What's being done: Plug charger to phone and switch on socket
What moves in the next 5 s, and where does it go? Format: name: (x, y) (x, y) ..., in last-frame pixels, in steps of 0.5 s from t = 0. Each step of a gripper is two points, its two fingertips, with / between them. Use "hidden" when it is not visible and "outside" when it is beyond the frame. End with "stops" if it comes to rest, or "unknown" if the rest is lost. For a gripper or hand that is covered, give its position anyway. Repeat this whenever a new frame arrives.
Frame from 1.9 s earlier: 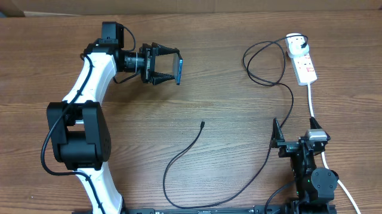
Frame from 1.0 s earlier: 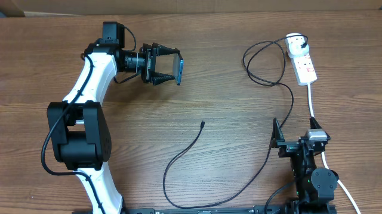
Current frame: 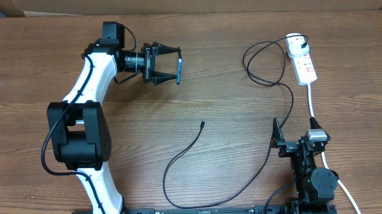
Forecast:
blue-screen smartphone: (179, 66) (180, 66) (186, 69) (189, 70) (189, 70) (189, 70) (191, 72) (194, 74) (199, 78) (204, 81) hidden
robot's left gripper: (178, 73)/(179, 53) (178, 73)/(179, 53) (187, 77)/(190, 58) (187, 77)/(190, 58) (187, 77)/(190, 58) (187, 77)/(190, 58) (187, 77)/(190, 58) (195, 83)/(200, 64) (204, 89)/(211, 71) stops
robot's right gripper: (277, 120)/(310, 118) (277, 120)/(310, 118) (277, 120)/(310, 118) (263, 125)/(293, 117) (257, 172)/(272, 134) (290, 133)/(323, 117) (265, 101)/(285, 97) (215, 98)/(247, 102) (202, 84)/(229, 92) (205, 86)/(225, 92) (208, 84)/(222, 89)

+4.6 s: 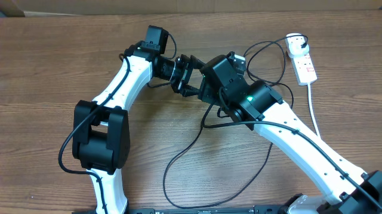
blue-screen smartphone: (205, 82) hidden hidden hidden hidden hidden hidden hidden hidden hidden (218, 64)
robot's left gripper: (206, 90)/(213, 72) (206, 91)/(214, 72) (207, 90)/(214, 72) (207, 91)/(214, 73) (207, 91)/(214, 73) (207, 91)/(214, 73) (207, 91)/(214, 72) (206, 91)/(214, 72) (206, 90)/(216, 67) (190, 76)/(201, 52) (147, 72)/(171, 59)
robot's right gripper: (205, 86)/(224, 92) (208, 84)/(222, 88) (210, 84)/(221, 88) (210, 85)/(220, 88) (209, 86)/(217, 88) (209, 83)/(217, 86) (211, 84)/(216, 85) (214, 85)/(214, 85) (215, 84)/(215, 84) (225, 77)/(225, 77) (227, 66)/(227, 66)

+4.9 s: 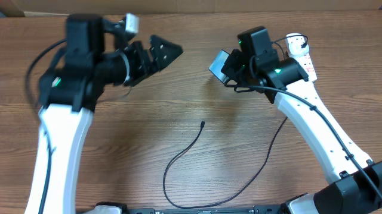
blue-screen smartphone: (223, 67) (200, 53) (192, 52) (187, 50) (182, 48) (179, 49) (177, 49) (171, 48) (146, 61) (143, 80) (160, 90)
robot's left gripper: (157, 66)/(178, 52) (139, 77)/(164, 60) (169, 70)/(182, 45) (175, 57)/(178, 34) (176, 57)/(178, 35) (176, 54)/(177, 39) (176, 49)/(176, 47) (170, 46)/(170, 46) (132, 64)/(132, 64) (154, 85)/(154, 85) (159, 93)/(159, 93)
robot's right gripper: (229, 68)/(229, 68) (211, 54)/(211, 54) (204, 53)/(204, 53) (195, 51)/(195, 51) (191, 50)/(191, 50) (185, 53)/(185, 53) (186, 50)/(186, 50) (176, 44)/(182, 71) (204, 74)/(224, 96) (214, 107)/(240, 120) (215, 111)/(241, 123)

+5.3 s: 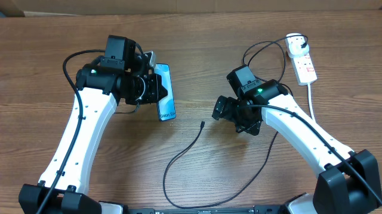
blue-screen smartphone: (165, 92) (158, 80) (148, 77) (145, 80) (146, 84) (153, 84) stops
robot's left gripper: (164, 94)/(164, 94) (158, 82)/(158, 82) (148, 79)/(148, 79) (145, 81)/(146, 81) (147, 86)/(147, 86) (154, 86)/(154, 86) stops
robot's right gripper: (216, 117)/(242, 128) (215, 122)/(242, 132) (203, 121)/(225, 128) (202, 123)/(218, 129) (204, 122)/(227, 130) (207, 121)/(230, 128) (208, 125)/(228, 131) (198, 122)/(214, 128) (200, 124)/(213, 130) (201, 129)/(210, 133) (199, 129)/(206, 132)

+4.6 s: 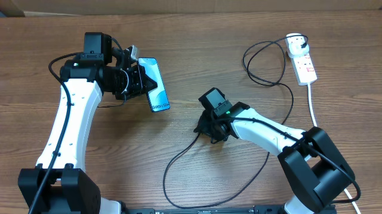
blue-screen smartphone: (154, 84) (154, 84) (155, 83) (156, 83) (157, 74) (157, 64) (159, 76) (159, 86) (162, 90) (166, 91) (166, 91)
robot's left gripper: (155, 86)/(155, 86) (155, 86)/(155, 86) (155, 86)/(155, 86) (155, 86)/(155, 86) (162, 69)/(162, 69) (159, 64)/(159, 64) (159, 77)/(159, 77) (159, 89)/(159, 89) (165, 91)/(165, 91) stops
robot's right gripper: (200, 128)/(209, 132) (200, 129)/(205, 132) (200, 130)/(204, 131) (202, 131)/(202, 131) (190, 125)/(190, 125) (175, 137)/(175, 137) (176, 134)/(176, 134) (175, 139)/(175, 139) stops

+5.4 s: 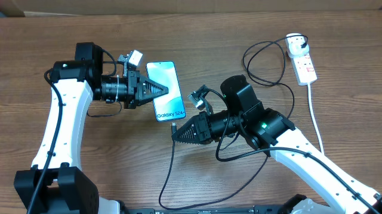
blue-screen smartphone: (166, 92) (168, 92) (168, 92) (168, 92) (168, 92) (168, 93) (165, 92) (157, 88) (151, 85) stops
robot's left gripper: (167, 91)/(167, 91) (169, 92)/(169, 92) (169, 92)/(169, 92) (169, 92)/(169, 92) (169, 92)/(169, 92) (169, 92)/(169, 92) (169, 94)/(169, 93) (156, 84)/(156, 84) (152, 86)/(153, 86) stops
robot's right gripper: (175, 139)/(175, 139) (174, 138)/(174, 138) (172, 141)/(172, 141) (175, 137)/(175, 137) (175, 137)/(175, 137) (175, 137)/(175, 137) (175, 140)/(175, 140) (191, 143)/(191, 143) (207, 126)/(207, 126) (203, 122)/(208, 124) (201, 122)/(208, 126)

